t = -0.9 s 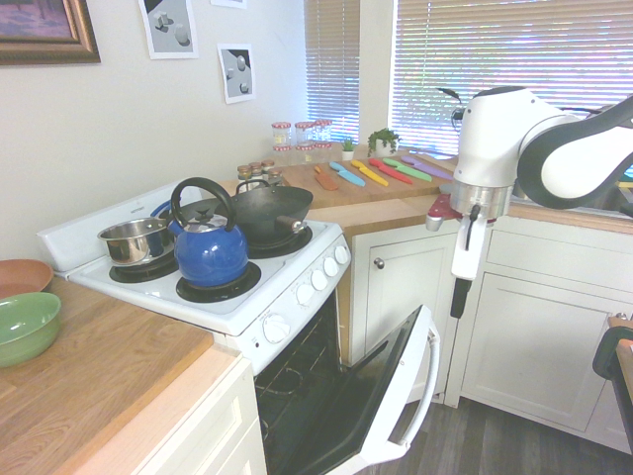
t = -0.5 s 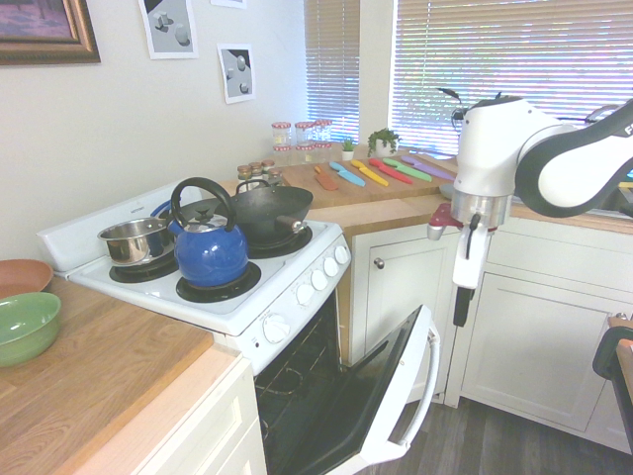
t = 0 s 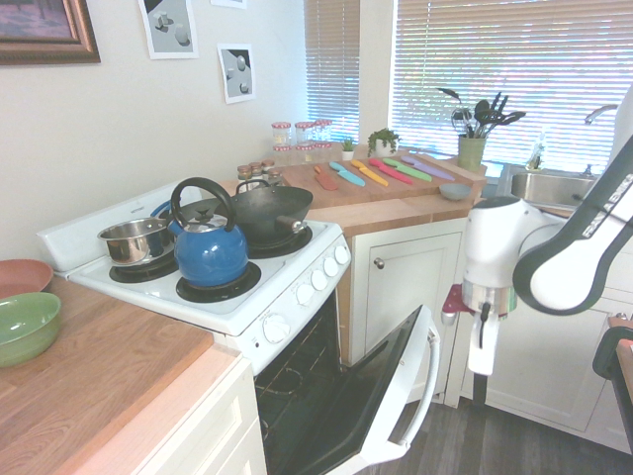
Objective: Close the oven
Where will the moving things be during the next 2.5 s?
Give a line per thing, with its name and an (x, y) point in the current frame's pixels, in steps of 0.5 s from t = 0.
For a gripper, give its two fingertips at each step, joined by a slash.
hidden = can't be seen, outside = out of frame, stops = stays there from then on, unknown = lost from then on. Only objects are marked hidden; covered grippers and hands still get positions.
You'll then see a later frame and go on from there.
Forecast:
white oven door: (364, 406) (364, 406) (360, 407) (353, 409) (338, 411) (328, 412)
robot gripper: (478, 406)/(480, 403) (441, 423)/(443, 420) (418, 418)/(420, 415) (392, 413)/(395, 410) (362, 405)/(365, 402) (343, 400)/(346, 397)

